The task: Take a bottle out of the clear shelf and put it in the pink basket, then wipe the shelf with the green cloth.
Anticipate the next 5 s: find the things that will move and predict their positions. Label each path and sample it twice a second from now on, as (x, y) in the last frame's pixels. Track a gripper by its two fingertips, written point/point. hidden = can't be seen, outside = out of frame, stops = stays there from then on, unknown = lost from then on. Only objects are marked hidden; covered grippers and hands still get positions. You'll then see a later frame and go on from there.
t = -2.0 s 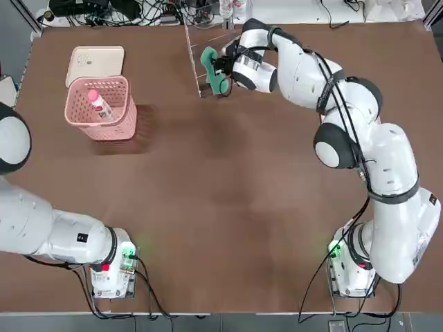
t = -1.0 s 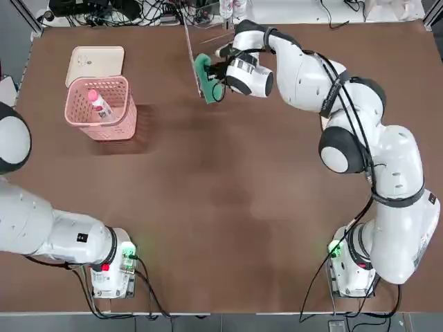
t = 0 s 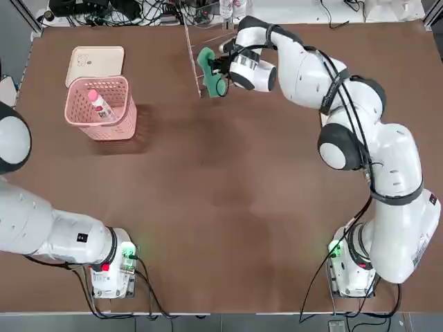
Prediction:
green cloth: (210, 72) (205, 72) (221, 71) (228, 71) (221, 71) (212, 73) (233, 59) (249, 42) (256, 31) (265, 26) (290, 29)
right gripper: (207, 61)/(207, 64) (202, 60)/(202, 64) (219, 61)/(219, 64) (226, 61)/(226, 65) (217, 62)/(217, 66) (208, 62)/(208, 66) (230, 47)/(230, 50) (247, 29)/(247, 33) (255, 17)/(255, 21) (263, 13)/(263, 17) (286, 15)/(287, 18)

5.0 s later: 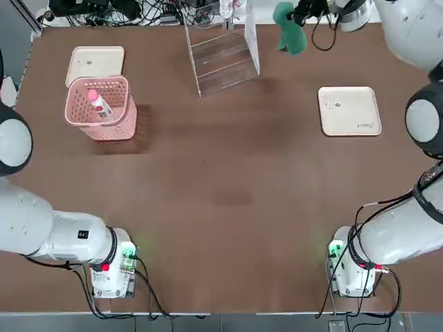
green cloth: (290, 29) (319, 34) (346, 46) (354, 64) (354, 73) (361, 91) (369, 109) (372, 118) stops
right gripper: (286, 15)/(287, 18) (315, 16)/(317, 19) (343, 29)/(345, 32) (354, 47)/(355, 50) (355, 58)/(356, 61) (363, 77)/(364, 80) (372, 96)/(373, 99) (376, 105)/(376, 108) (377, 105)/(379, 109) (382, 87)/(384, 91) (362, 51)/(364, 55)

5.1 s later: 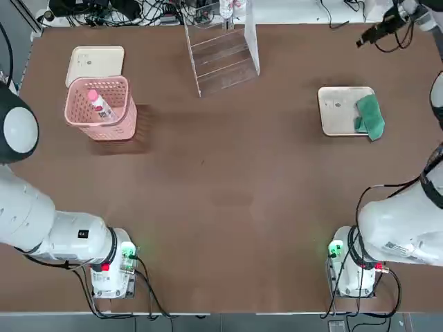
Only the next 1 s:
right gripper: (356, 43)/(359, 46) (347, 23)/(349, 26) outside

